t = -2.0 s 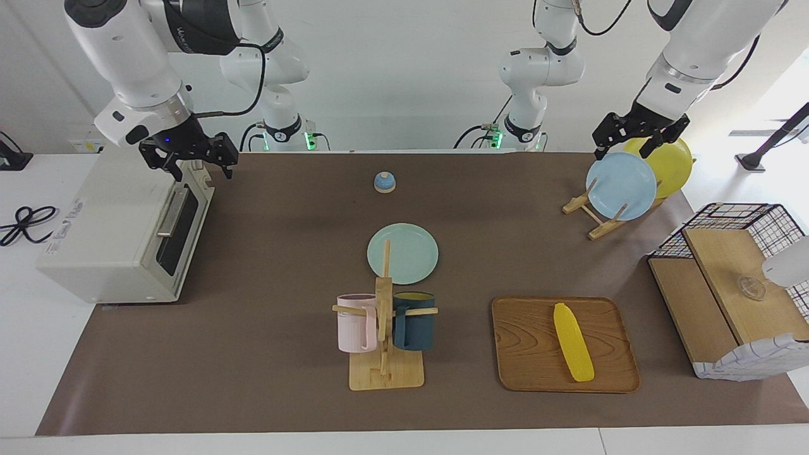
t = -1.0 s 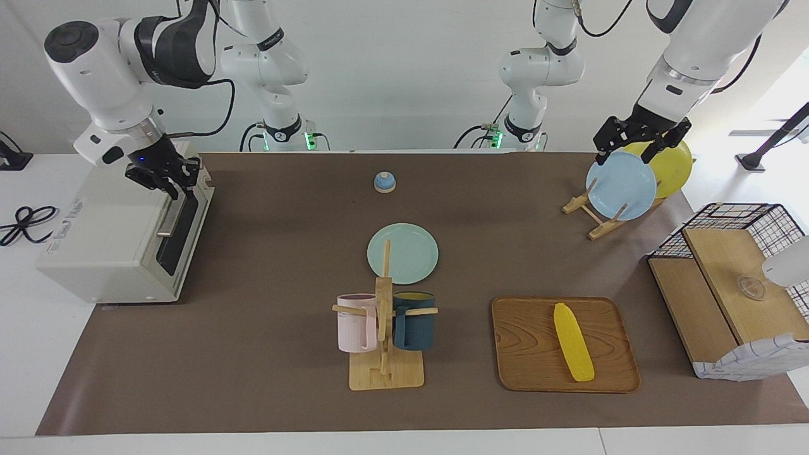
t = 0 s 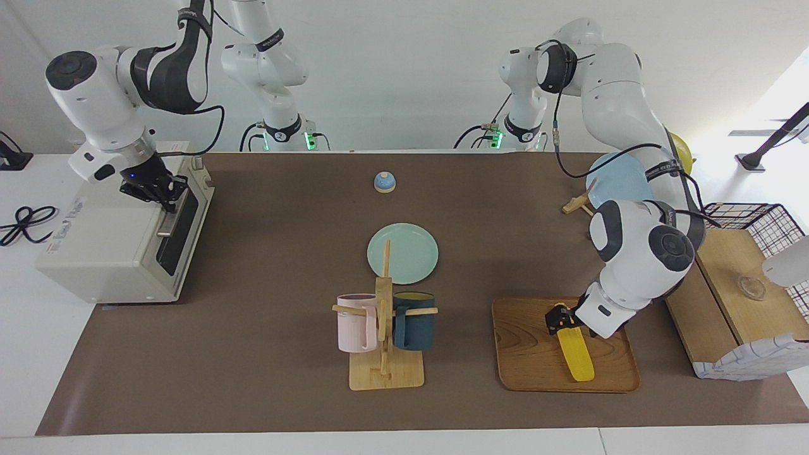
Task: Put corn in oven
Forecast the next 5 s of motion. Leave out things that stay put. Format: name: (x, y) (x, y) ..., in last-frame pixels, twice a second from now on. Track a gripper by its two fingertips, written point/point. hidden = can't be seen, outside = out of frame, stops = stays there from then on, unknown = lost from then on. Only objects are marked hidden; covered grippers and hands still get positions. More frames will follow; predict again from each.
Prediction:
yellow corn cob: (574, 341) (574, 341) (571, 342) (551, 313) (487, 262) (417, 243) (407, 250) stops
oven door with glass window: (182, 231) (184, 231) (197, 234) (212, 243) (219, 247) stops
robot's left gripper: (555, 332)/(592, 333) (557, 348)/(596, 350) (564, 355)/(587, 357) (557, 333)/(580, 333) (466, 259)/(488, 258) (402, 251)/(422, 251) (397, 258)/(418, 259) (436, 251)/(471, 248) (550, 232)/(589, 230) (600, 185)/(642, 183) (596, 170)/(635, 166)
robot's right gripper: (170, 209)/(171, 209) (171, 211)/(171, 211) (211, 224)/(211, 224) (242, 250)/(242, 250) (255, 263)/(255, 263) (265, 268)/(265, 268) (297, 263)/(298, 263) (311, 260)/(331, 258) (408, 248)/(445, 250) (421, 260)/(451, 261) (426, 257)/(444, 257)

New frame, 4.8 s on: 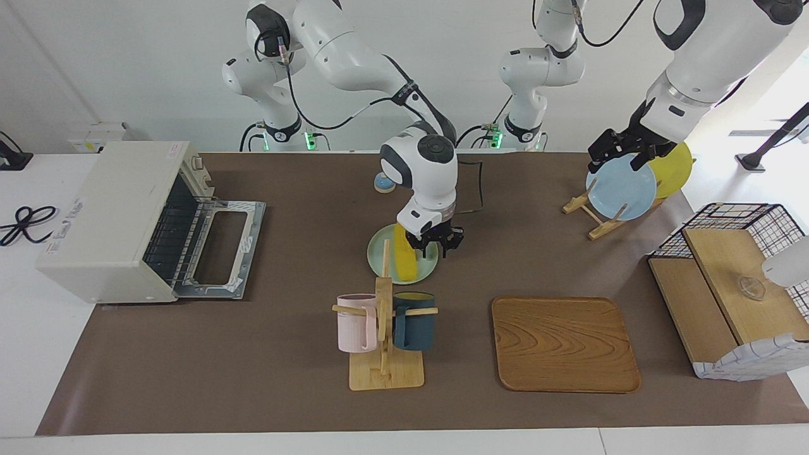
yellow corn cob: (404, 250) (402, 250) (374, 253) (312, 252) (220, 238) (178, 242) (167, 241) (174, 237) stops
light green plate: (403, 253) (400, 253) (381, 254) (320, 252) (224, 238) (188, 242) (175, 242) stops
robot's right gripper: (425, 257)/(443, 257) (427, 257)/(439, 257) (420, 251)/(422, 251) (368, 252)/(369, 252) (264, 234)/(266, 234) (217, 237)/(218, 237) (211, 237)/(213, 237) (206, 236)/(223, 236) (233, 244)/(243, 243) (260, 259)/(260, 259) (263, 258)/(264, 258)

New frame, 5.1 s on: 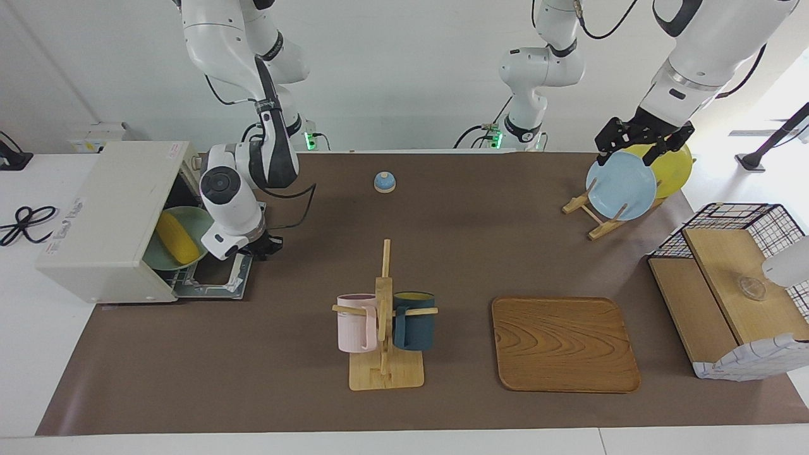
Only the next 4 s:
yellow corn cob: (176, 236) (170, 235) (155, 235) hidden hidden hidden hidden hidden hidden
light green plate: (178, 239) (174, 236) (159, 235) (154, 235) stops
oven door with glass window: (221, 249) (217, 245) (195, 234) (185, 232) stops
robot's right gripper: (262, 258)/(263, 258) (251, 247)/(252, 247) (213, 224)/(214, 224) (172, 214)/(174, 214) (153, 195)/(175, 193) (151, 185)/(194, 179) (154, 184)/(201, 177) (163, 178)/(210, 173) (160, 173)/(207, 169)

